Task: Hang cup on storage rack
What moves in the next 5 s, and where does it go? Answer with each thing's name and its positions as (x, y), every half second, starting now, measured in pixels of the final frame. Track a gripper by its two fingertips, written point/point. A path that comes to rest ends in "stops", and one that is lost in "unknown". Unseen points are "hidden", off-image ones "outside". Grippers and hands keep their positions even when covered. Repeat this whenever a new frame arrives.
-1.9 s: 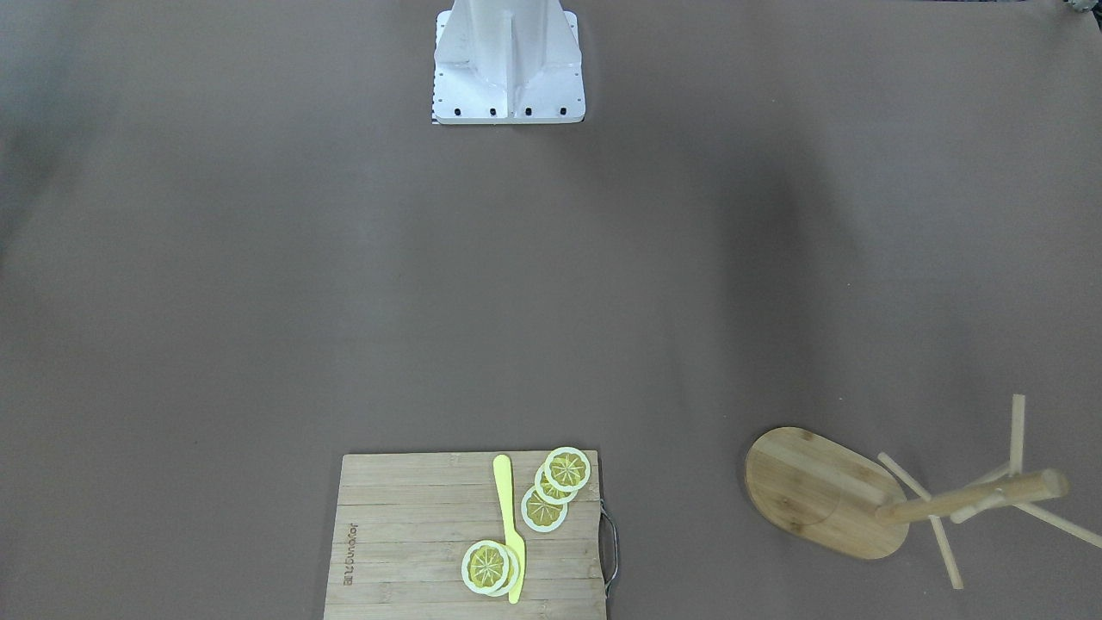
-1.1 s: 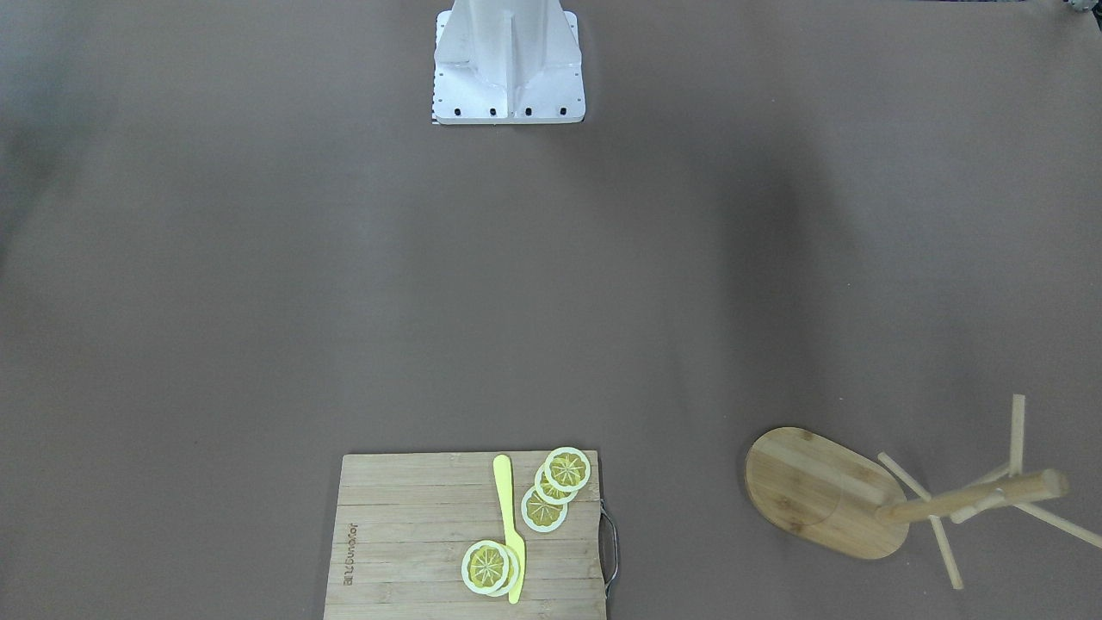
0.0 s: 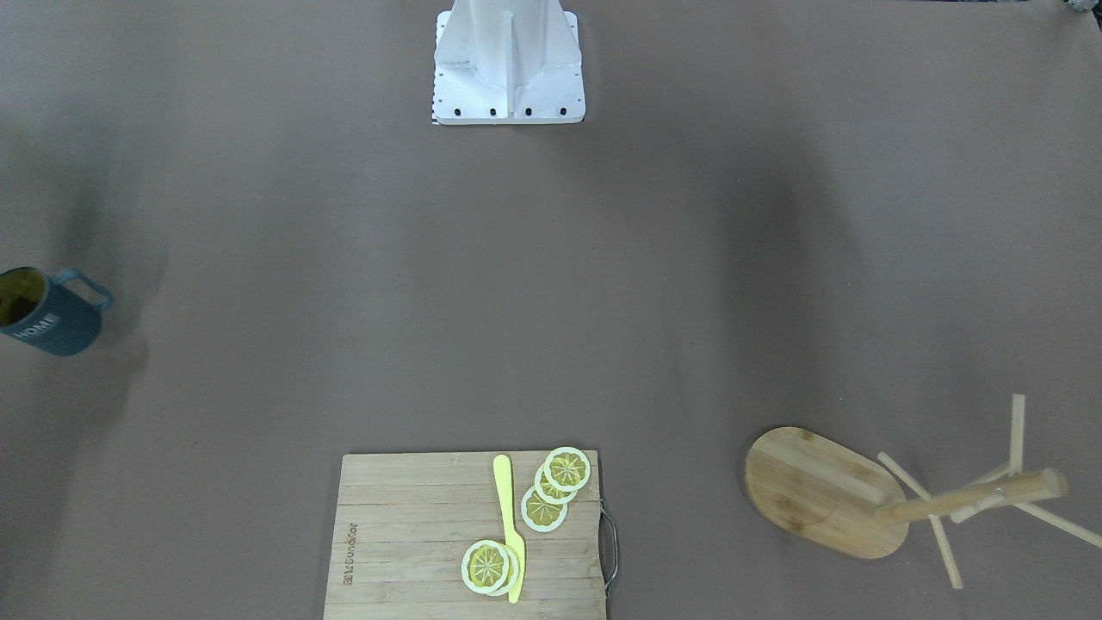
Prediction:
blue mug: (50, 312) (253, 296) (440, 281) (471, 262) (501, 243) stops
robot's left gripper: outside outside outside/(1080, 261) (1020, 282)/(959, 253) (881, 262)/(833, 225) (743, 253)/(705, 214) (657, 253)/(610, 206) (623, 242)/(575, 202) (606, 211)/(567, 171) (591, 202)/(567, 158) (579, 223)/(555, 180)
robot's right gripper: outside (245, 322)/(242, 323) (403, 275)/(400, 276) (450, 249)/(448, 249) (470, 237)/(467, 237) (486, 231)/(460, 233) (467, 249)/(402, 253) (398, 277)/(328, 282) (328, 300)/(255, 304) (306, 287)/(232, 290) (283, 287)/(209, 289)

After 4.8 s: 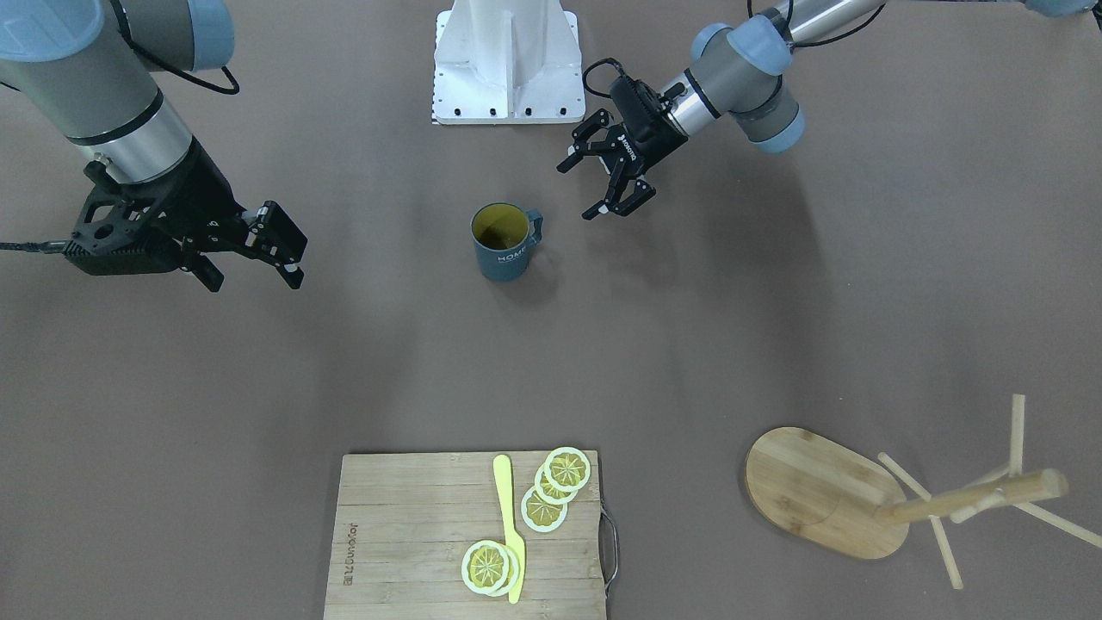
blue mug: (504, 241) (504, 241) (504, 241) (504, 241) (504, 241) (505, 241) (511, 240) (518, 240) (562, 272) (630, 324) (711, 378)
robot's left gripper: (584, 215)/(561, 172) (570, 228)/(545, 186) (558, 237)/(532, 196) (550, 234)/(525, 194) (545, 231)/(522, 196) (543, 235)/(520, 201) (533, 230)/(522, 214) (532, 223)/(525, 213) (572, 240)/(563, 229) (643, 289)/(636, 280) (702, 322)/(700, 318)
robot's right gripper: (297, 285)/(224, 288) (250, 292)/(175, 295) (203, 294)/(128, 298) (178, 294)/(103, 297) (172, 296)/(96, 298) (172, 298)/(96, 300) (172, 299)/(96, 300) (169, 300)/(93, 301) (160, 297)/(85, 297) (157, 292)/(82, 292) (125, 286)/(46, 294)

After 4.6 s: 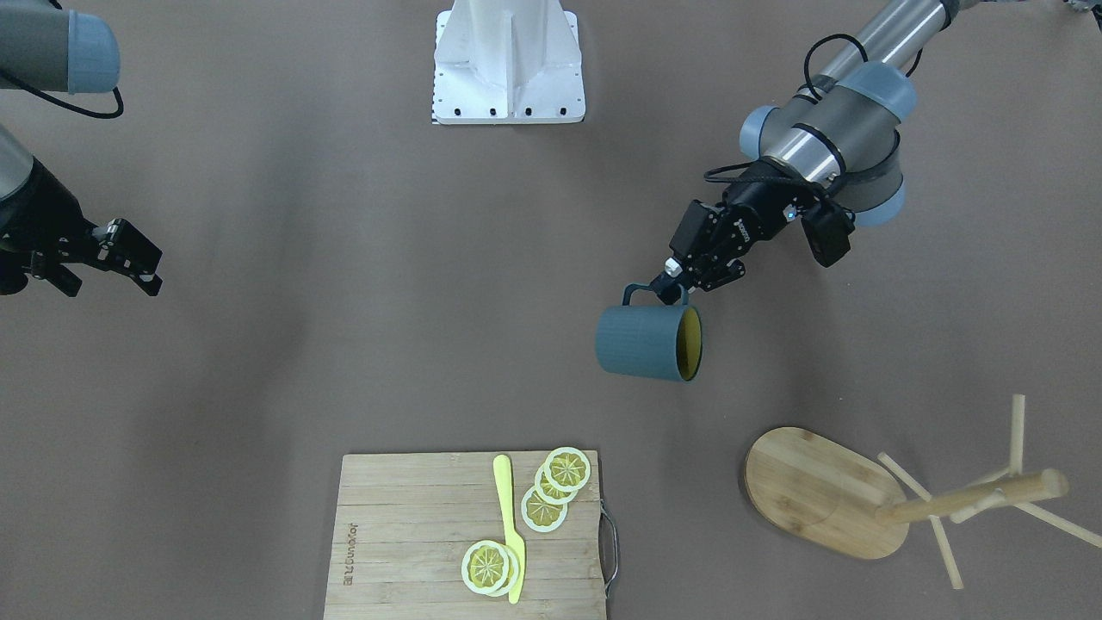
blue mug: (649, 339) (736, 394) (819, 447) (856, 482) (893, 516) (927, 547) (940, 541) (953, 535) (959, 530) (953, 528) (948, 525)
robot's left gripper: (662, 301)/(655, 293) (724, 333)/(724, 329) (817, 396)/(828, 398) (867, 454)/(886, 459) (910, 488)/(933, 494) (924, 493)/(948, 500) (952, 492)/(976, 500) (968, 485)/(992, 494) (962, 480)/(986, 489) (930, 450)/(1031, 486) (942, 392)/(1048, 413)
robot's right gripper: (155, 291)/(80, 291) (105, 286)/(25, 296) (89, 287)/(7, 299) (88, 288)/(6, 300) (91, 289)/(8, 301) (93, 287)/(10, 300) (99, 288)/(16, 301) (105, 288)/(23, 303) (107, 288)/(24, 303) (107, 289)/(24, 303) (68, 293)/outside

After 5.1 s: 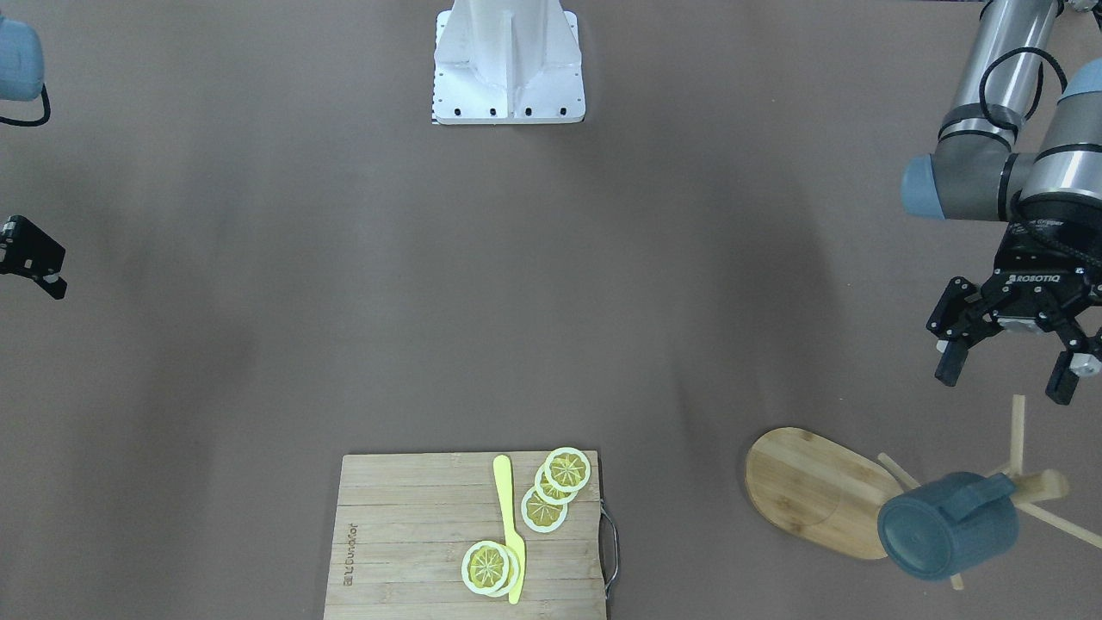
robot's left gripper: (946, 387)/(1050, 405) (1016, 362)/(1083, 361) outside outside outside outside outside/(1076, 188) outside/(1070, 162) outside/(1069, 167) outside/(1063, 163) outside/(1071, 170)
robot's right gripper: (62, 293)/outside (22, 292)/outside outside outside outside outside outside outside outside outside outside

